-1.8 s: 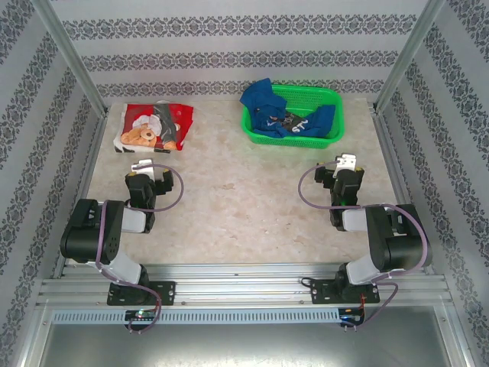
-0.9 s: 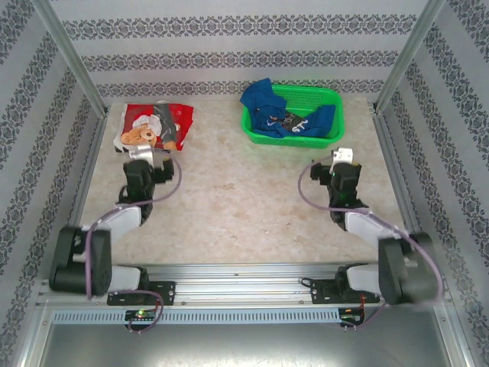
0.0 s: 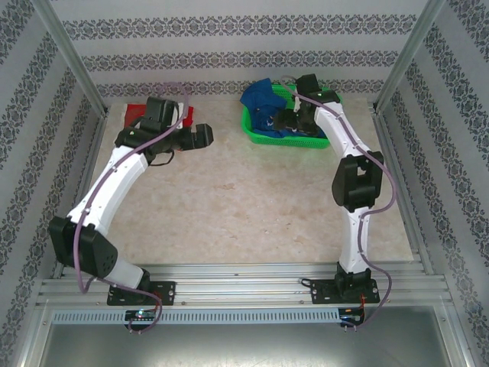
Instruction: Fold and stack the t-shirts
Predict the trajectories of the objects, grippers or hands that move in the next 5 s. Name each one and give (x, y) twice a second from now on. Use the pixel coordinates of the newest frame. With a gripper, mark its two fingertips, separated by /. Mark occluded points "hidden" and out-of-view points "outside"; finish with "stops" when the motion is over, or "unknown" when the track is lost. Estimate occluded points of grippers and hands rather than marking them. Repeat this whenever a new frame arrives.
blue t-shirt: (282, 114) (282, 115) (280, 114) (249, 141) (224, 174) (221, 208) stops
green plastic basket: (293, 116) (293, 116) (292, 118) (292, 117) (293, 117) (293, 117) (293, 117) (309, 120) (370, 144) (375, 147) (376, 146)
robot's left gripper: (183, 140)/(209, 136) (175, 144)/(201, 140) (167, 147)/(193, 142) (164, 119)/(188, 111) (158, 127)/(183, 119) (191, 185)/(215, 181) (191, 203)/(215, 199) (194, 197)/(217, 192) (196, 194)/(219, 189) (193, 180)/(218, 176) (186, 191)/(209, 183)
robot's right gripper: (279, 127)/(301, 131) (274, 130)/(293, 133) (280, 120)/(280, 120) (273, 15)/(273, 15) (225, 97)/(233, 100) (272, 136)/(297, 125) (282, 153)/(300, 136) (302, 147)/(310, 142) (335, 156)/(340, 156) (306, 150)/(328, 151) (248, 205)/(269, 207)

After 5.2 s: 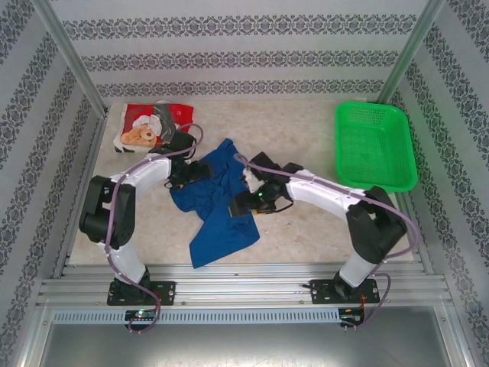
blue t-shirt: (220, 206) (220, 206) (224, 199) (234, 187) (233, 188) (238, 196) (241, 202) stops
robot's left gripper: (186, 184)/(208, 176) (193, 176)/(207, 170) (190, 175)/(192, 174) (173, 158)/(174, 157) (165, 169)/(166, 168) (162, 166)/(166, 163) (159, 177)/(175, 165) (156, 179)/(171, 169) (157, 178)/(168, 168) (164, 170)/(172, 161) (159, 178)/(168, 168)
robot's right gripper: (234, 215)/(253, 213) (242, 220)/(242, 219) (272, 186)/(272, 186) (306, 155)/(306, 155) (311, 177)/(312, 177) (319, 182)/(320, 182) (317, 194)/(318, 194) stops

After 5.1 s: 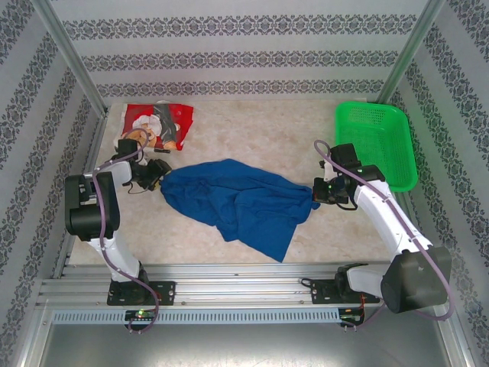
blue t-shirt: (241, 203) (241, 203) (241, 203) (241, 203) (242, 203) (241, 202) (237, 199) (233, 198) (228, 194) (225, 192) (229, 195)
robot's left gripper: (161, 181)/(169, 171) (163, 179)/(171, 169) (166, 166)/(172, 158) (168, 176)/(174, 169) (170, 175)/(173, 172) (168, 156)/(168, 156) (164, 141)/(164, 141) (161, 136)/(162, 136) (155, 121)/(155, 120) (152, 118)/(152, 118) (154, 125)/(154, 125)
robot's right gripper: (316, 197)/(316, 197) (316, 196)/(316, 196) (316, 196)/(316, 196) (316, 196)/(316, 196) (316, 196)/(317, 196) (313, 191)/(327, 195) (315, 196)/(328, 201) (312, 178)/(323, 184) (302, 174)/(312, 179) (298, 157)/(306, 165) (297, 166)/(303, 175)

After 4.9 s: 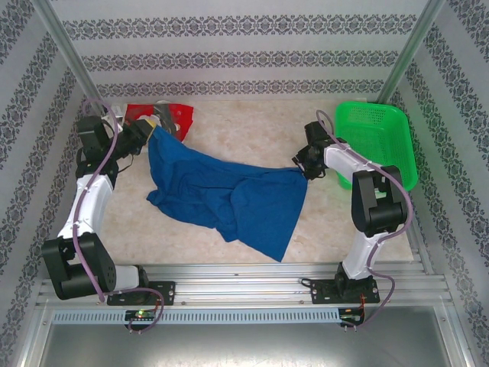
blue t-shirt: (229, 195) (230, 195) (231, 179) (232, 163) (229, 147) (222, 131) (215, 114) (216, 134) (213, 155) (213, 167) (225, 180)
robot's left gripper: (154, 124)/(154, 124) (154, 125)/(154, 125) (154, 125)/(154, 125) (145, 99)/(145, 99) (129, 73)/(130, 73) (107, 27)/(107, 27) (78, 12)/(78, 12) (71, 21)/(71, 21) (57, 25)/(57, 25) (86, 46)/(86, 46) (147, 97)/(147, 97)
robot's right gripper: (297, 164)/(303, 173) (298, 164)/(303, 173) (300, 166)/(301, 167) (307, 114)/(308, 115) (319, 85)/(320, 86) (330, 52)/(330, 52) (362, 52)/(362, 52) (363, 86)/(364, 86) (371, 89)/(371, 90) (345, 112)/(345, 112) (325, 136)/(325, 136)

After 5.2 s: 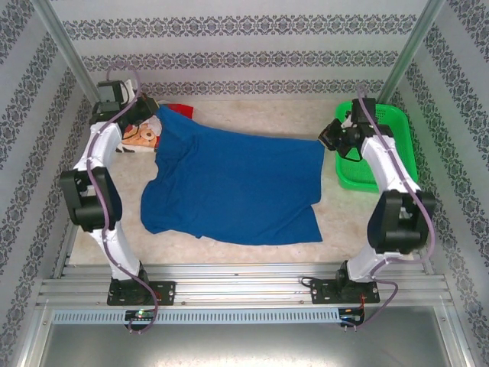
blue t-shirt: (230, 186) (213, 132) (207, 119) (191, 145) (197, 177) (218, 181) (227, 175) (229, 170) (229, 174) (229, 179) (228, 180)
robot's left gripper: (156, 105)/(156, 105) (136, 57)/(136, 57) (88, 18)/(88, 18) outside (53, 26)/(54, 26) (136, 79)/(136, 79) (160, 90)/(160, 90) (166, 92)/(166, 92) (171, 106)/(171, 106) (171, 131)/(171, 131) (166, 147)/(167, 147)
robot's right gripper: (321, 139)/(322, 139) (326, 101)/(326, 101) (348, 96)/(348, 96) (365, 93)/(364, 94) (351, 103)/(351, 103) (324, 113)/(324, 113) (317, 127)/(318, 128) (313, 110)/(313, 111) (314, 124)/(314, 125) (314, 139)/(315, 139) (312, 144)/(313, 144)

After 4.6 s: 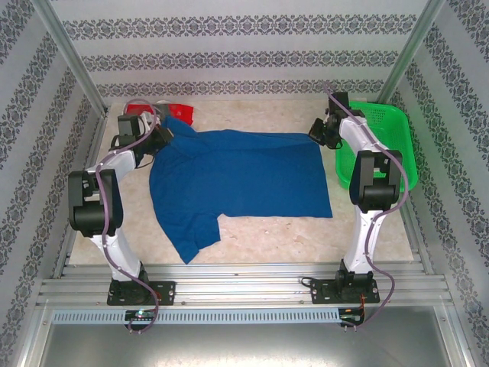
robot's left gripper: (171, 135)/(171, 134) (166, 148)/(166, 148) (171, 159)/(171, 159) (168, 157)/(168, 157) (169, 159)/(169, 159) (174, 174)/(175, 173) (153, 137)/(164, 125) (155, 144)/(164, 134) (158, 130)/(166, 122) (163, 132)/(172, 126) (167, 126)/(168, 125)
robot's right gripper: (314, 139)/(314, 139) (311, 147)/(312, 147) (312, 148)/(312, 149) (314, 151)/(315, 151) (314, 153)/(314, 153) (314, 154)/(314, 154) (303, 145)/(321, 152) (292, 137)/(312, 145) (289, 140)/(310, 147) stops

